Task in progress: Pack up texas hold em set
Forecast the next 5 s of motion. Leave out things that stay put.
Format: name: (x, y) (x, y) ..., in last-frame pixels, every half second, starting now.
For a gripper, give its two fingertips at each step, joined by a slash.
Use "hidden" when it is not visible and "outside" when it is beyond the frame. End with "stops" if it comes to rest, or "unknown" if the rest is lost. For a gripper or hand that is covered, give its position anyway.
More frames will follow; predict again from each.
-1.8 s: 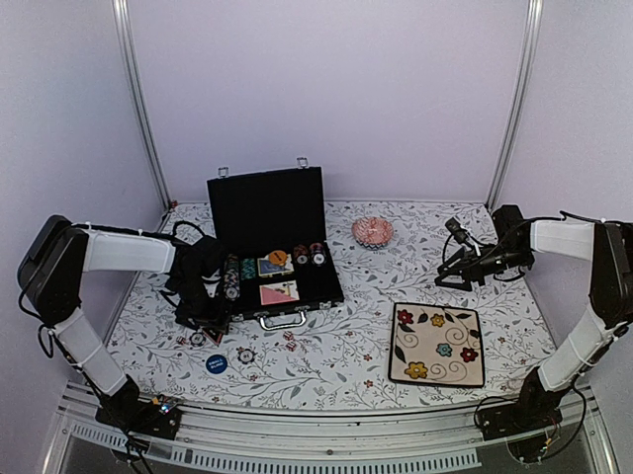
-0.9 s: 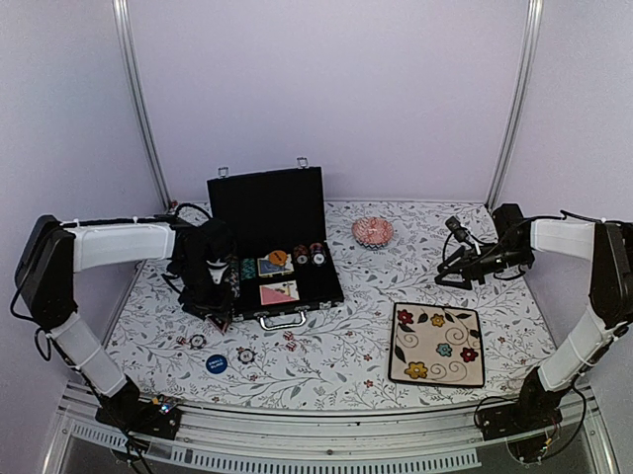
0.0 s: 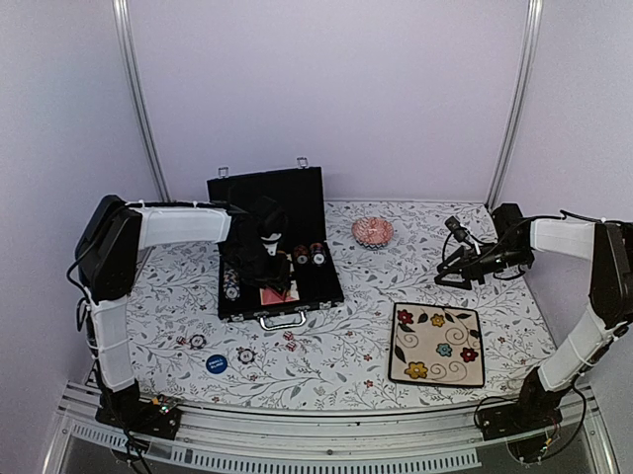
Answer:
robot's left gripper: (268, 286)/(288, 287) (270, 284)/(291, 286) (267, 284)/(292, 288) (260, 267)/(288, 272) (258, 248)/(292, 261) (246, 269)/(266, 275) (281, 321)/(295, 327) (292, 341)/(304, 346) (290, 344)/(301, 350) (292, 347)/(299, 351) (301, 339)/(305, 342)

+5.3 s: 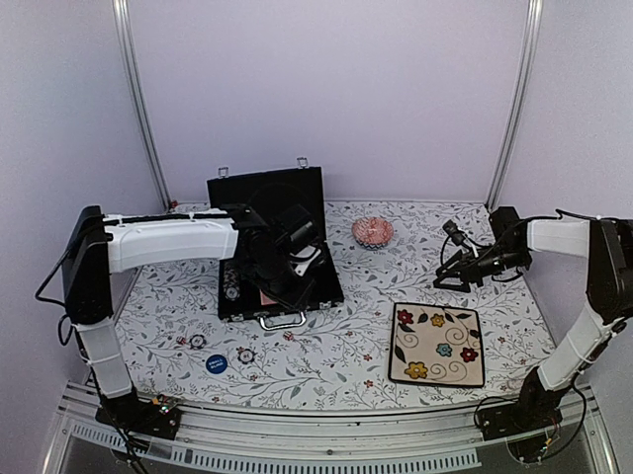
red die: (181, 341) (181, 341) (181, 341) (181, 341) (181, 341) (181, 341) (181, 341) (181, 341) (181, 340) (180, 333) (222, 275)
robot's left gripper: (298, 304)/(302, 306) (264, 271)/(268, 272) (260, 274)/(265, 275) (259, 279)/(265, 280) (255, 273)/(266, 275) (218, 277)/(229, 279) (174, 325)/(189, 325) (173, 337)/(188, 336) (179, 339)/(187, 338) (178, 334)/(184, 334) (225, 270)/(230, 270)

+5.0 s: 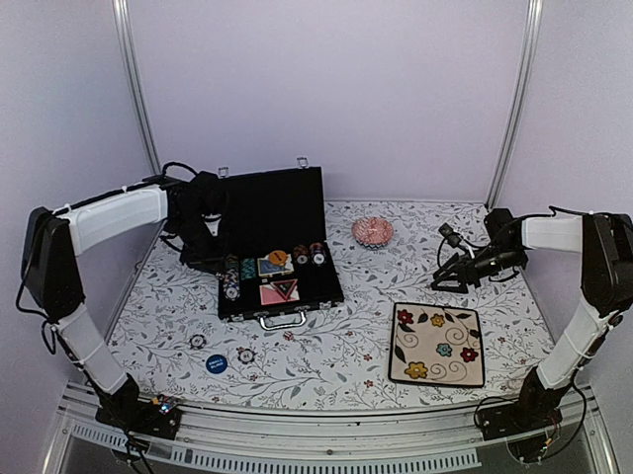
red die: (220, 276) (265, 269) (270, 274) (270, 279) (270, 280) (270, 280) hidden hidden hidden hidden hidden
robot's left gripper: (219, 273)/(224, 273) (271, 265)/(276, 265) (275, 272)/(280, 272) (271, 277)/(276, 277) (270, 272)/(277, 273) (270, 272)/(278, 273) (272, 266)/(282, 268) (287, 315)/(297, 319) (286, 329)/(295, 332) (283, 336)/(291, 340) (295, 325)/(300, 327)

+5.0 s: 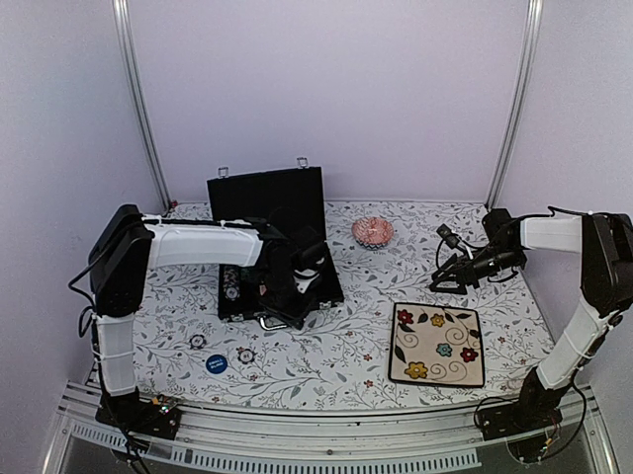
robot's left gripper: (295, 325)/(300, 327) (307, 279)/(312, 281) (288, 269)/(293, 270) (280, 271)/(285, 272) (277, 274)/(282, 275) (274, 278)/(282, 279) (263, 267)/(274, 270) (233, 281)/(251, 287) (229, 319)/(249, 333) (237, 344)/(254, 357) (241, 351)/(256, 363)

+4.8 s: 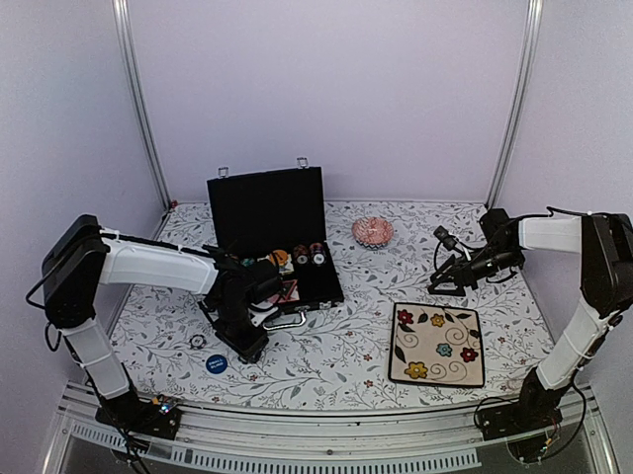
black and white poker chip: (246, 355) (246, 355) hidden hidden (294, 355) stops
blue small blind button: (217, 363) (217, 363) (217, 363) (217, 363) (217, 363) (215, 364) (214, 365) (243, 334) (319, 319) (377, 325) (377, 325)
robot's left gripper: (240, 349)/(257, 362) (242, 353)/(255, 363) (286, 351)/(298, 362) (249, 323)/(269, 336) (204, 350)/(226, 357) (205, 359)/(227, 366) (207, 361)/(226, 367) (227, 345)/(244, 350) (272, 288)/(289, 293) (278, 281)/(293, 286) (264, 262)/(285, 270)
robot's right gripper: (430, 291)/(432, 280) (429, 291)/(432, 280) (429, 291)/(432, 280) (429, 292)/(431, 280) (426, 294)/(429, 283) (427, 294)/(429, 283) (427, 294)/(429, 283) (427, 294)/(429, 283) (427, 295)/(429, 283) (427, 295)/(430, 284) (401, 293)/(404, 276)

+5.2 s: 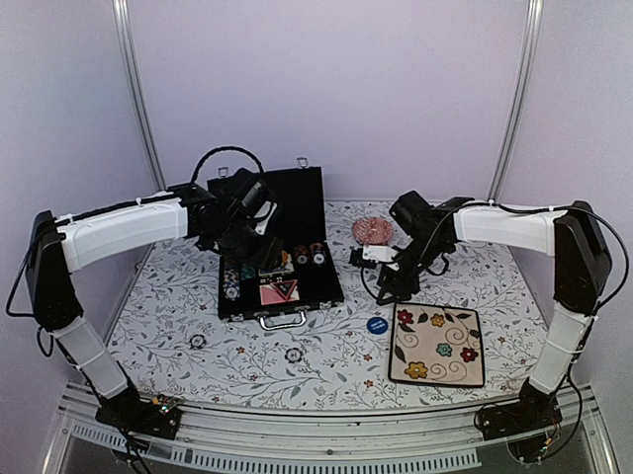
blue small blind button: (377, 325) (377, 325) hidden hidden hidden hidden (282, 281) (273, 291) (270, 292) (271, 292) hidden
robot's left gripper: (256, 255)/(279, 263) (243, 263)/(265, 271) (242, 263)/(264, 271) (242, 263)/(264, 270) (242, 263)/(264, 270) (227, 262)/(249, 266) (211, 254)/(234, 256) (207, 254)/(230, 256) (208, 256)/(230, 258) (217, 271)/(238, 273) (260, 308)/(277, 319)
robot's right gripper: (379, 304)/(381, 286) (374, 331)/(373, 309) (379, 337)/(377, 315) (377, 336)/(376, 317) (376, 337)/(376, 321) (338, 299)/(338, 283) (282, 292)/(283, 274) (276, 299)/(278, 280) (277, 299)/(281, 275) (286, 285)/(290, 257) (370, 285)/(377, 262)

